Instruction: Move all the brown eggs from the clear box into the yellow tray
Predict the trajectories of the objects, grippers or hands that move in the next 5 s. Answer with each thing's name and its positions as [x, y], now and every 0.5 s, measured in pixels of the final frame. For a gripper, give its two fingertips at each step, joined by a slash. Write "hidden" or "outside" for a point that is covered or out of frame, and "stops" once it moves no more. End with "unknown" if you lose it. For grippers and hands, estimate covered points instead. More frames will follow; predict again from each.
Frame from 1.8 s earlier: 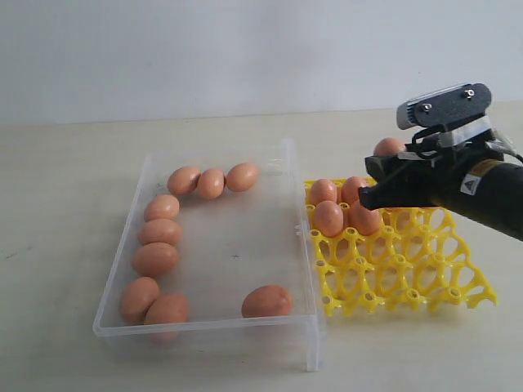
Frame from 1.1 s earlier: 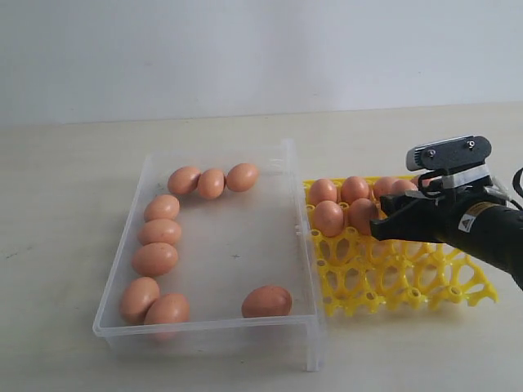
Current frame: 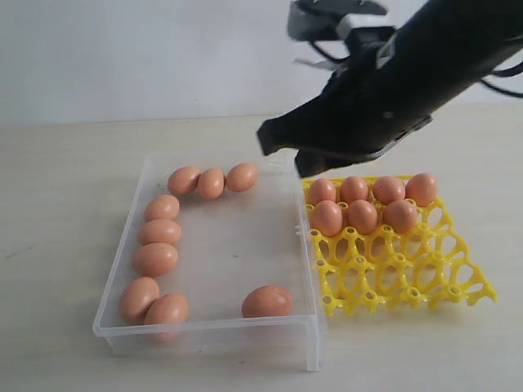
brown egg: [266, 302] [266, 302] [266, 302] [266, 302] hidden [315, 132] [361, 157] [407, 183] [428, 197] [432, 205] [436, 212]
robot's right gripper: [302, 167]/[302, 166] [273, 283]/[278, 244] [258, 306]/[256, 267] [260, 334]/[260, 298] [220, 233]/[232, 201] [324, 142]/[358, 128] [414, 157]/[449, 158] [410, 187]/[443, 190] [422, 184]/[455, 188] [420, 186]/[457, 191] [390, 69]/[390, 69]

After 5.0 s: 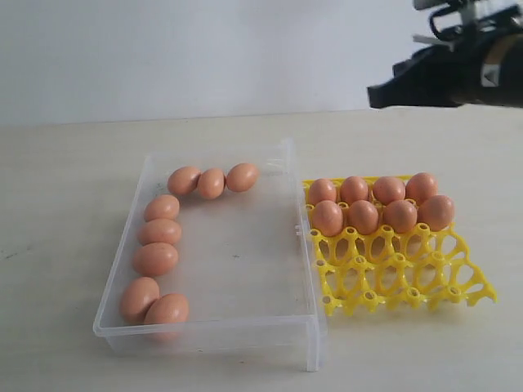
brown egg: [154, 259] [154, 259] [154, 259] [152, 270] [161, 181] [323, 163] [337, 196] [341, 218] [336, 234] [334, 247] [335, 247]
robot's right gripper: [390, 69]/[390, 69] [212, 245]/[215, 240] [167, 264]/[167, 225] [154, 296]/[155, 259] [152, 210]/[165, 175] [299, 178]/[332, 165] [330, 197]/[360, 194] [319, 220]/[347, 219] [317, 224]/[345, 222] [325, 216]/[349, 213] [261, 61]/[261, 61]

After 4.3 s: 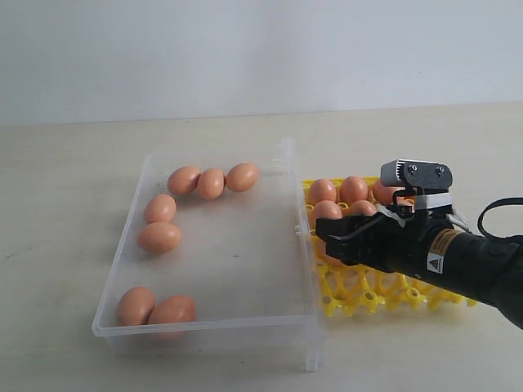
brown egg: [159, 238] [159, 238] [159, 238] hidden hidden hidden [361, 170] [377, 213] [374, 227] [372, 239] [373, 242]
robot's right gripper: [316, 226]/[347, 224] [323, 134]/[324, 134] [197, 158]/[198, 156] [150, 267]/[155, 225] [156, 261]/[161, 229] [187, 159]/[211, 133] [337, 181]/[372, 166] [355, 222]/[388, 207] [353, 236]/[385, 221] [355, 231]/[388, 215] [291, 117]/[291, 117]

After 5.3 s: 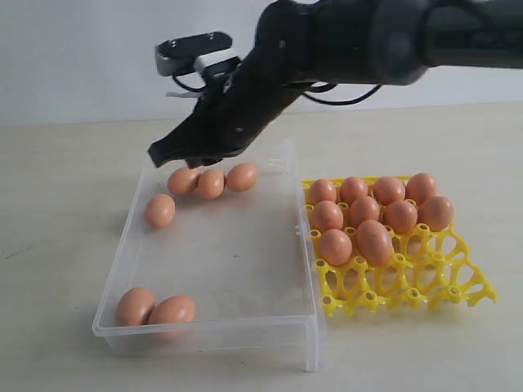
brown egg: [159, 211] [159, 211] [159, 211] [227, 170] [307, 166] [366, 206] [413, 240] stops
robot's right gripper: [186, 164]/[198, 159] [140, 196]/[181, 211] [145, 197]/[180, 213] [171, 168]/[203, 170] [357, 182]/[393, 180] [397, 209]/[434, 209] [389, 215]/[432, 215] [344, 119]/[344, 119] [240, 120]/[258, 134] [210, 142]/[238, 173] [221, 148]/[247, 177]

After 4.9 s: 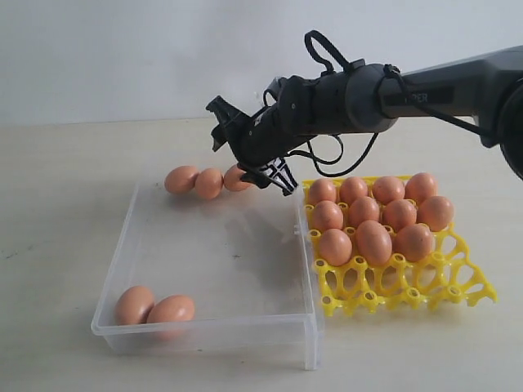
brown egg: [400, 216] [406, 215] [408, 215] stops
brown egg: [436, 212] [442, 212] [444, 212] stops
brown egg: [335, 247] [341, 247] [343, 247] stops
brown egg: [373, 242] [379, 242] [382, 242] [385, 242] stops
brown egg: [413, 243] [420, 242] [422, 242] stops
brown egg: [239, 177] [242, 177] [239, 176] [250, 154] [345, 176] [450, 206] [468, 215] [464, 222] [463, 233] [463, 238] [463, 238]
brown egg: [209, 184] [212, 183] [210, 182] [223, 185] [231, 191] [229, 194] [230, 194] [232, 193] [230, 186] [227, 175] [223, 172]
brown egg: [181, 180] [186, 177] [185, 175] [197, 175] [193, 178] [181, 179] stops
brown egg: [134, 306] [140, 302] [143, 299] [146, 296] stops
brown egg: [171, 315] [176, 312] [179, 309] [180, 306] stops
clear plastic box: [214, 253] [219, 251] [222, 248] [224, 246] stops
yellow egg tray: [394, 247] [400, 247] [402, 247] stops
robot's right gripper: [218, 149]/[245, 178] [227, 166]/[252, 195] [231, 164]/[249, 186] [226, 142]/[254, 154] [339, 165]/[374, 169] [444, 205]/[484, 212] [460, 208]/[499, 216] [450, 219]/[487, 226] [446, 212]/[491, 220] [349, 102]/[350, 102] [230, 190]/[229, 159]

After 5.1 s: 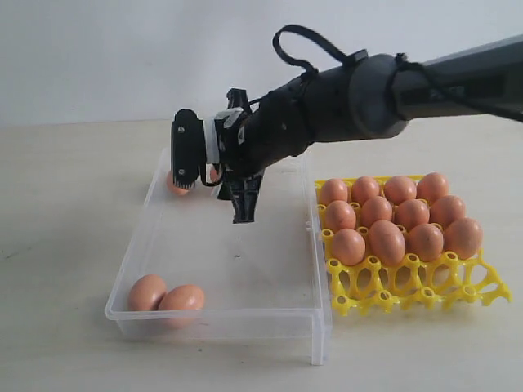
brown egg: [222, 172] [208, 183] [202, 187] [208, 178] [219, 164] [246, 161] [342, 202] [372, 238] [361, 262] [358, 268] hidden
robot's right gripper: [219, 193]/[218, 151] [192, 167]/[219, 147] [185, 178]/[219, 172] [186, 179]/[220, 186] [192, 181]/[222, 186] [220, 137]/[253, 134] [350, 207]/[389, 206] [353, 239]/[390, 242] [340, 259]/[375, 262] [340, 261]/[378, 265] [332, 224]/[371, 227]

